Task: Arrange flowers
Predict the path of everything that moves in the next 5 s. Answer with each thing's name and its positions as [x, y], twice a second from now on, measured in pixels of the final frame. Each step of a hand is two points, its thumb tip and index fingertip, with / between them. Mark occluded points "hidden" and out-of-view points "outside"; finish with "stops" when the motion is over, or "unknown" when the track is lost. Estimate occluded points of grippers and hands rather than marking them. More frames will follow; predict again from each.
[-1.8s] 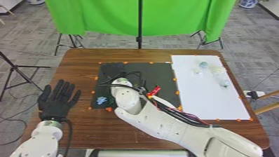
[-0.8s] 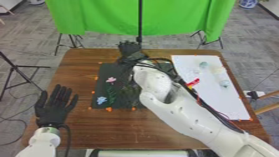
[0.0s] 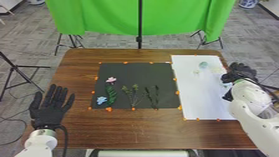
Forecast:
pale blue flower: [225, 83] hidden hidden [142, 73] [133, 78] [127, 85] [125, 87] stops
left hand: [73, 95]/[66, 89] [76, 96]/[69, 90] [79, 98]/[72, 92] [80, 100]/[73, 93] [80, 100]/[73, 93] [81, 99]/[74, 93] [80, 100]/[73, 93] [78, 101]/[71, 95] [76, 99]/[69, 93] [73, 100]/[66, 94] [73, 101]/[65, 95]
right hand: [222, 81]/[227, 75] [214, 81]/[219, 75] [206, 81]/[210, 75] [155, 77]/[155, 70] [134, 81]/[131, 73] [127, 87]/[124, 79] [125, 88]/[122, 79] [123, 85]/[123, 74] [164, 61]/[167, 52] [188, 71]/[190, 66] [190, 77]/[193, 71]

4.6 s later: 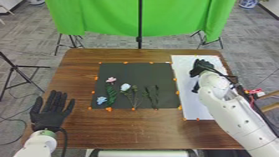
right hand: [191, 75]/[193, 70] [189, 76]/[192, 70] [180, 76]/[180, 69] [153, 80]/[151, 73] [145, 85]/[142, 78] [140, 91]/[137, 83] [139, 94]/[135, 85] [138, 90]/[135, 78] [159, 68]/[162, 56] [213, 69]/[216, 63] [213, 75]/[216, 69]

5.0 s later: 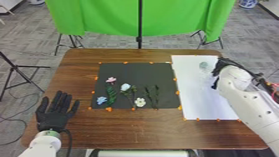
large cream flower: [218, 70] [197, 57] [176, 68] [156, 79] [148, 86] stops
round blue-green flower: [204, 65] [204, 65] [204, 65] [204, 65] [204, 65] [204, 65] hidden hidden hidden hidden [171, 80]
left hand: [78, 101]/[70, 96] [78, 102]/[71, 96] [78, 100]/[70, 94] [78, 99]/[70, 93] [78, 97]/[71, 91] [78, 97]/[71, 91] stops
right hand: [213, 75]/[216, 69] [195, 60]/[198, 53] [175, 70]/[175, 63] [155, 81]/[151, 73] [149, 87]/[144, 79] [150, 89]/[146, 78] [163, 75]/[163, 63] [184, 60]/[188, 50] [195, 72]/[197, 65] [190, 75]/[192, 67] [172, 82]/[172, 74]

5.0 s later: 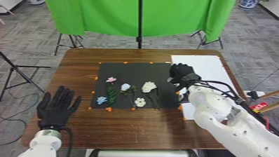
round blue-green flower: [171, 80] [166, 89] [164, 92] stops
left hand: [80, 97]/[72, 92] [80, 100]/[73, 94] [80, 101]/[73, 95] [78, 100]/[71, 94] [69, 92]/[65, 85] [65, 80]/[60, 74] [65, 71]/[58, 64] [61, 71]/[54, 63] [51, 74]/[43, 67] [48, 78]/[42, 72] [46, 80]/[41, 76]
right hand: [171, 82]/[171, 74] [166, 92]/[166, 84] [162, 93]/[165, 81] [168, 80]/[174, 69] [204, 52]/[200, 38] [204, 41]/[192, 53] [209, 42]/[193, 61] [212, 46]/[196, 66] [216, 40]/[199, 61] [218, 43]/[202, 64] [220, 45]/[204, 66]

